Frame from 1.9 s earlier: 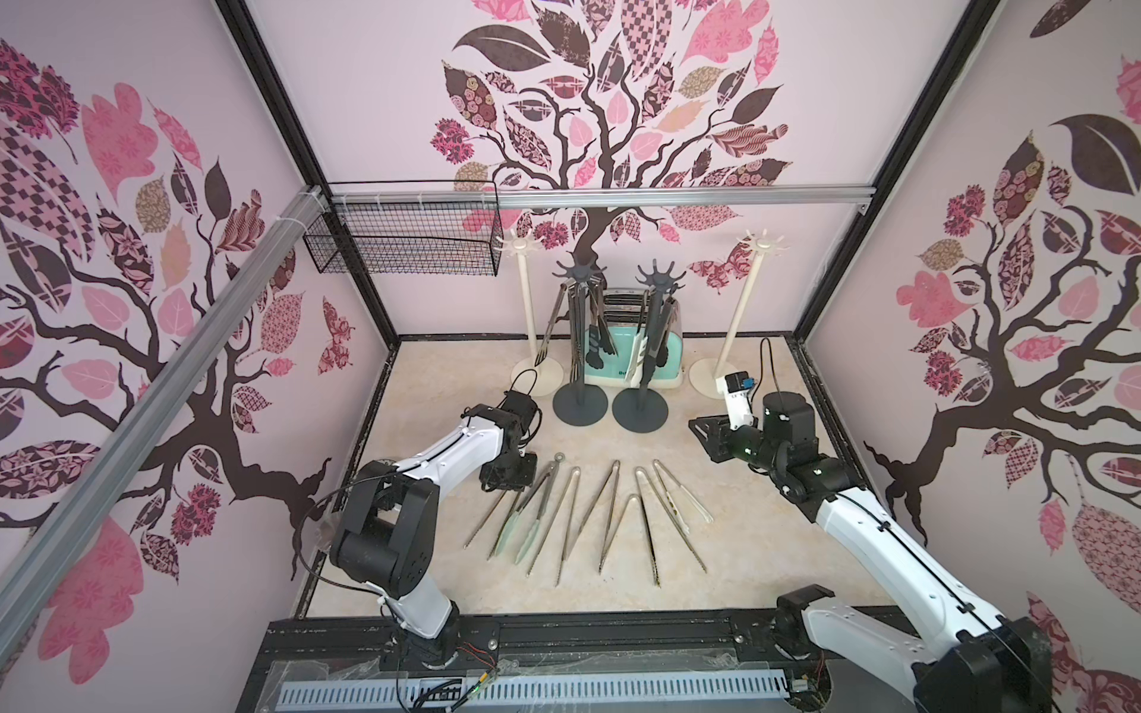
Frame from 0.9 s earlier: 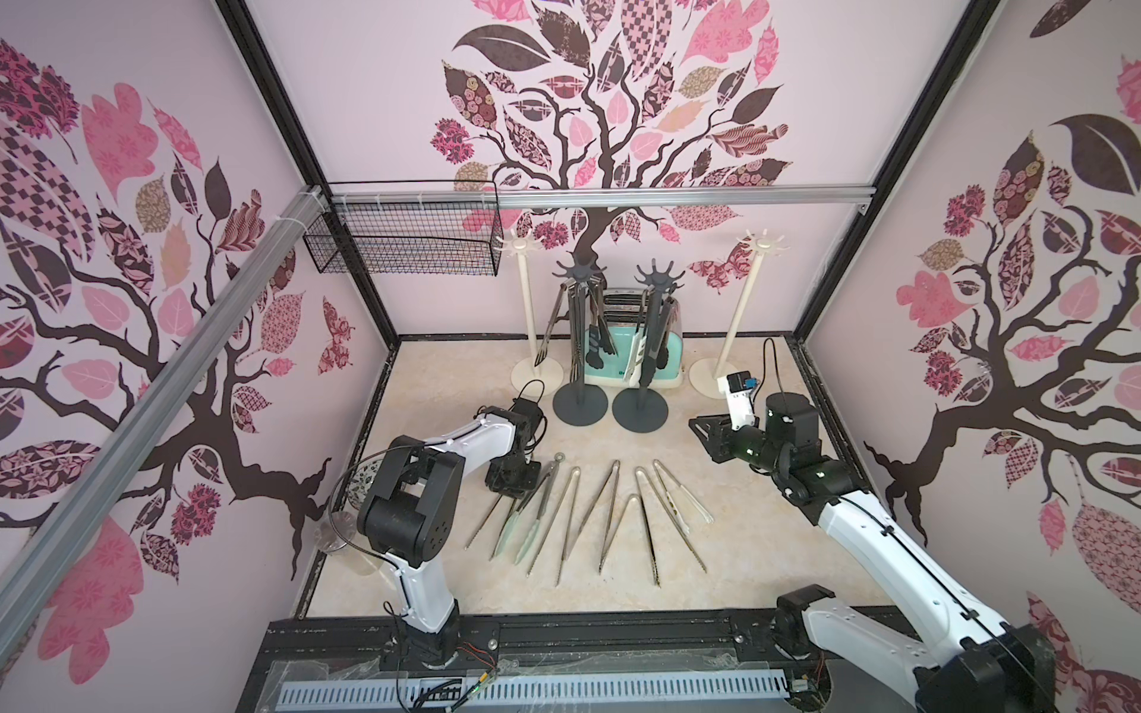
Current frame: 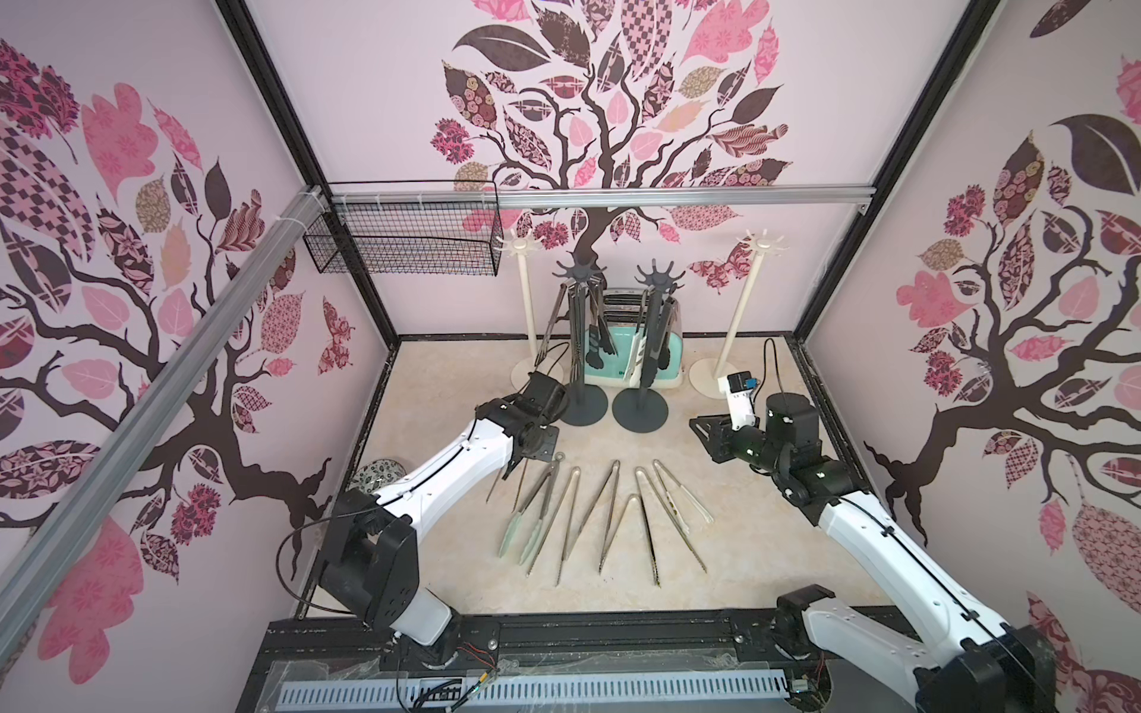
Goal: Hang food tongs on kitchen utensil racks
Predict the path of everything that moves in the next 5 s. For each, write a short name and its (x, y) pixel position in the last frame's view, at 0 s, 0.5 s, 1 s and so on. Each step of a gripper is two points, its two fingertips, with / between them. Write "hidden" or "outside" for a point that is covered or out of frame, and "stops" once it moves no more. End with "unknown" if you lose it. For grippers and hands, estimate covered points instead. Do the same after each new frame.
slim dark steel tongs: (522, 463) (574, 430) (631, 377) (663, 350) (671, 344) (672, 342) hidden hidden hidden hidden hidden
robot's left gripper: (531, 441)/(531, 441) (583, 420)/(584, 420) (638, 375)/(638, 375) (664, 352)/(665, 352) (659, 345)/(659, 345) (656, 342)/(657, 342) (652, 337)/(653, 337) (651, 323)/(651, 323) (655, 338)/(656, 338) stops

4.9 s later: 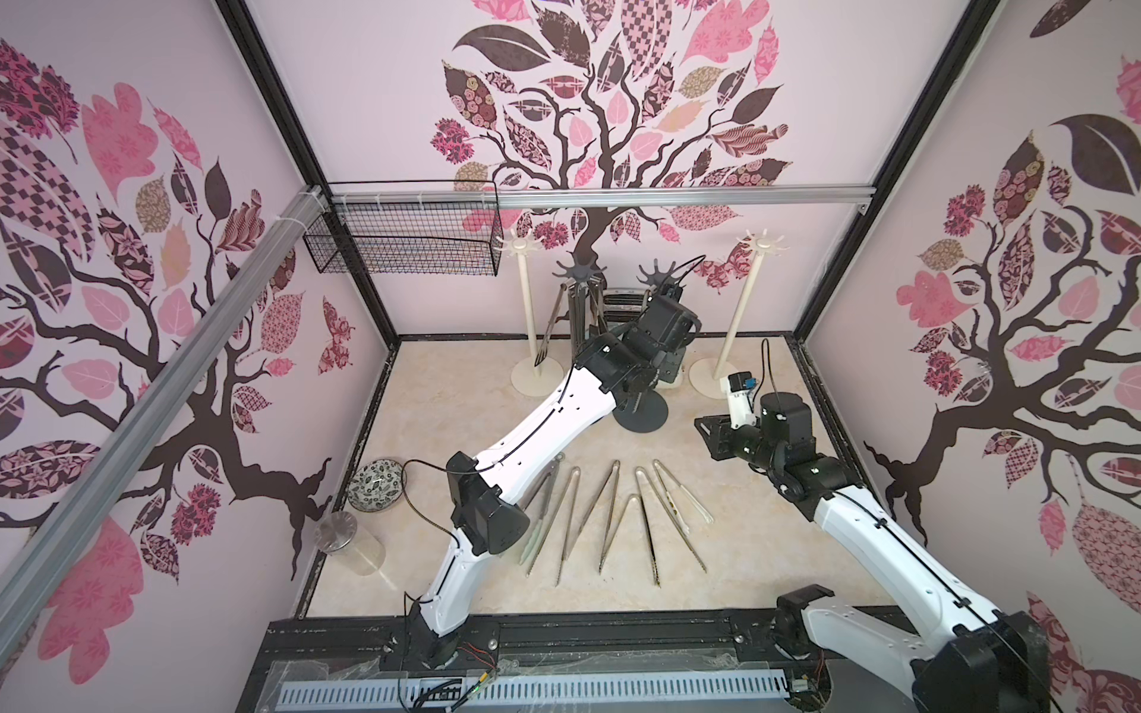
robot's left gripper: (651, 342)/(652, 343) (646, 343)/(655, 346) (641, 362)/(656, 368) (595, 358)/(612, 363) (516, 346)/(533, 346) (482, 331)/(498, 328) (497, 321)/(513, 322) (512, 303)/(525, 307) (518, 296)/(530, 301) (524, 297)/(536, 302) (527, 299)/(533, 301)

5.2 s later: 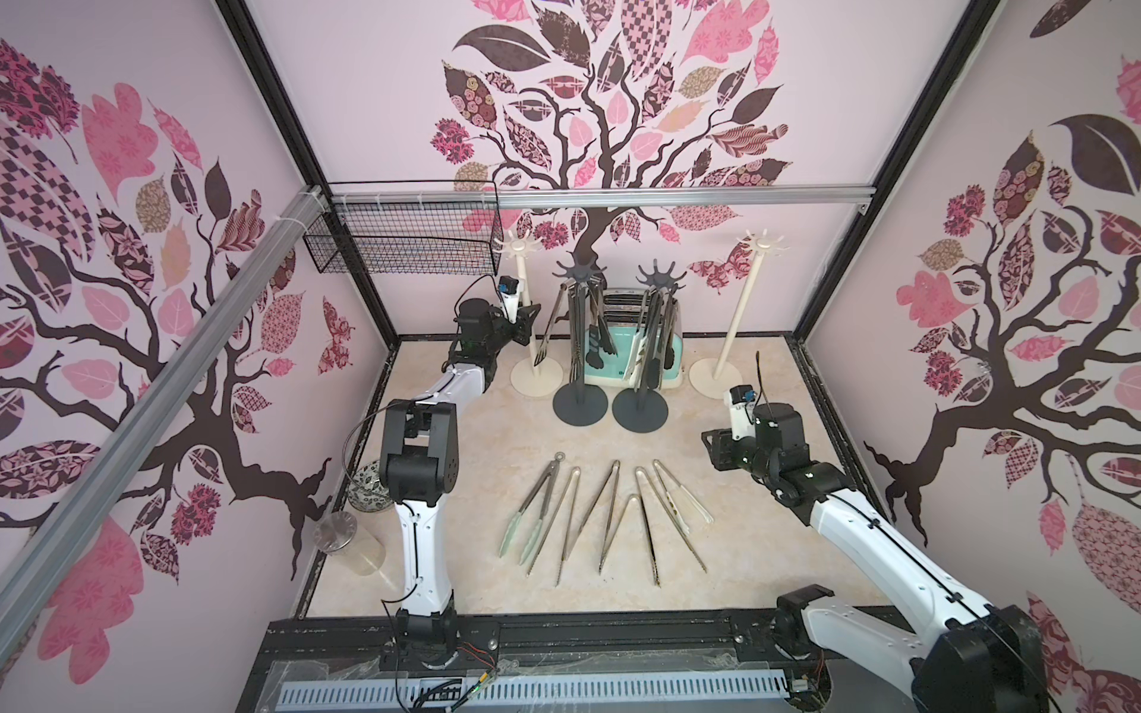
cream utensil rack: (528, 317) (521, 336) (520, 359) (529, 378) (541, 387) (542, 387) (552, 391) (576, 396) stops
robot's left gripper: (527, 300)/(532, 303) (519, 318)/(525, 320) (519, 343)/(526, 345) (535, 366)/(542, 368) (545, 373)/(552, 376) (548, 373)/(555, 375) (552, 375)/(558, 378) (583, 385)/(589, 388) (584, 384)/(590, 387) (577, 423)/(588, 429) (566, 425)/(580, 432)

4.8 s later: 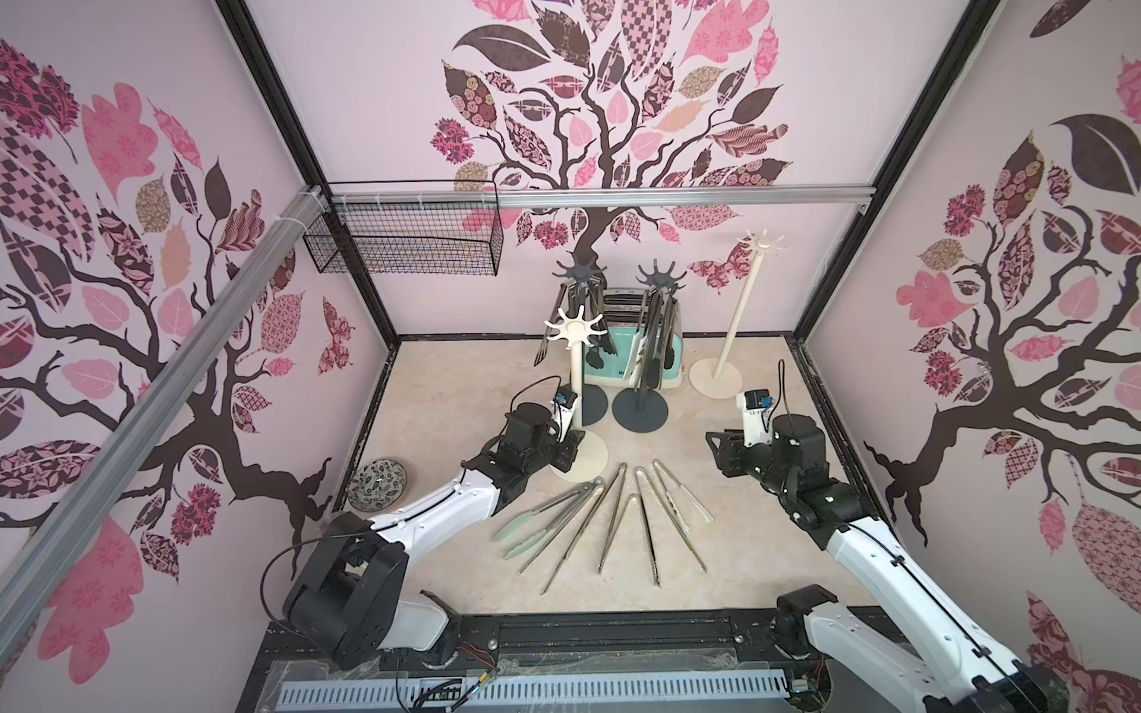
white-tipped tongs: (679, 496) (679, 496) (679, 496) (679, 496) (679, 496) (680, 495) (681, 494) (683, 471) (672, 430) (650, 386) (636, 372)
robot's left gripper: (571, 427)/(584, 434) (555, 427)/(569, 433) (539, 444)/(553, 448) (531, 464)/(545, 466) (531, 472)/(545, 474) (533, 473)/(547, 475) (533, 473)/(547, 475) stops
robot's right gripper: (707, 435)/(724, 433) (700, 452)/(717, 451) (690, 483)/(705, 483) (677, 498)/(691, 497) (673, 505)/(684, 504) (670, 505)/(681, 504) (675, 505)/(680, 505) (678, 486)/(680, 485) (665, 444)/(667, 443) (644, 397)/(645, 395) (625, 383)/(627, 381)

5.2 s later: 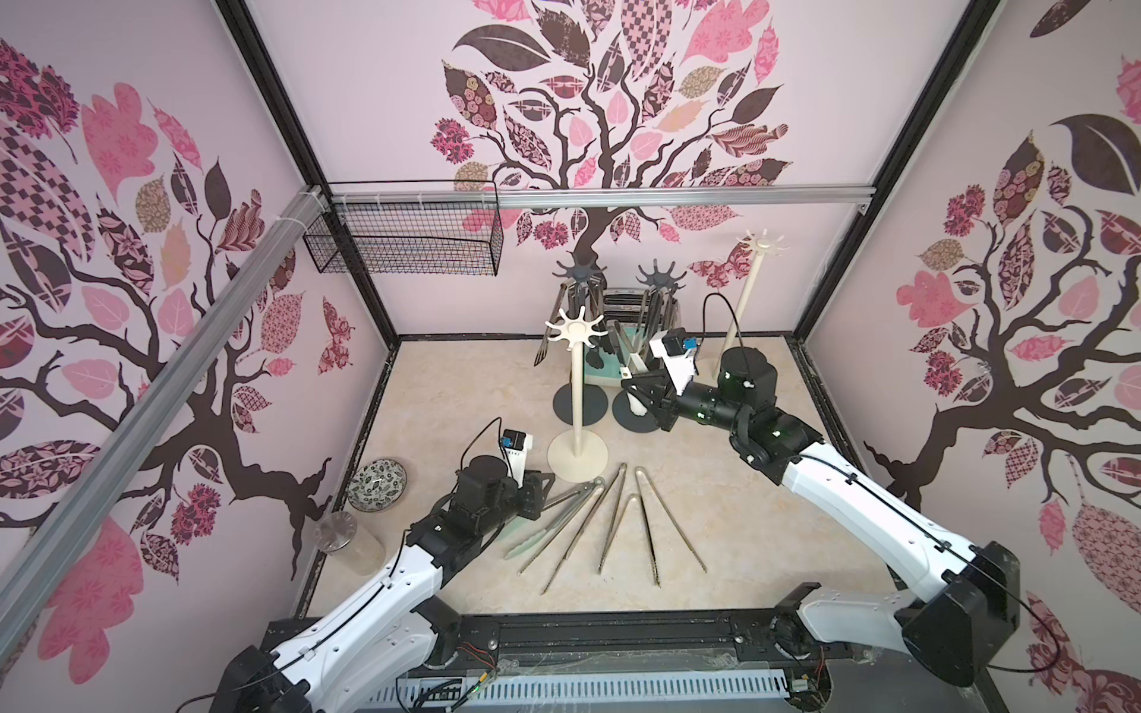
white-tipped tongs: (631, 369) (622, 367) (617, 373) (615, 374) (610, 374) (597, 371) stops
robot's left gripper: (542, 474)/(555, 478) (542, 474)/(555, 478) (542, 474)/(555, 478) (542, 474)/(555, 478) (542, 474)/(555, 478) (542, 475)/(555, 478) (542, 480)/(554, 483) (534, 498)/(547, 500) (545, 530)/(556, 533) stops
robot's right gripper: (622, 383)/(623, 381) (615, 381)/(616, 379) (610, 387)/(611, 385) (610, 389)/(611, 388) (608, 392)/(612, 389) (608, 394)/(612, 389) (619, 416)/(623, 411) (641, 434)/(647, 428) (650, 437)/(656, 432) stops

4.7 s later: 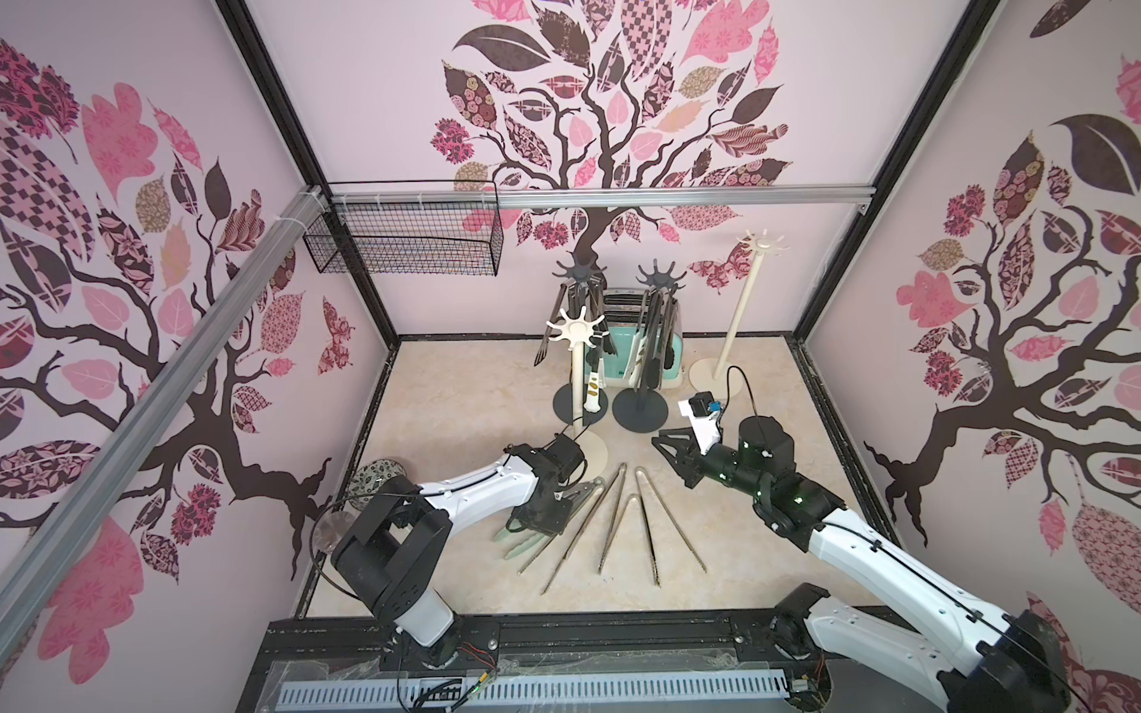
green-tipped tongs: (546, 517) (546, 517) (546, 517) (547, 517) (553, 517) (554, 508) (553, 485) (544, 463) (533, 442) (521, 401) (521, 397)
robot's left gripper: (543, 527)/(554, 531) (544, 528)/(554, 532) (547, 529)/(552, 531) (548, 529)/(552, 531) (556, 532)/(559, 533) (558, 517)/(561, 519) (553, 496)/(557, 498) (552, 481)/(555, 483) (538, 453)/(542, 455) (526, 425)/(530, 426) (525, 422)/(528, 423)

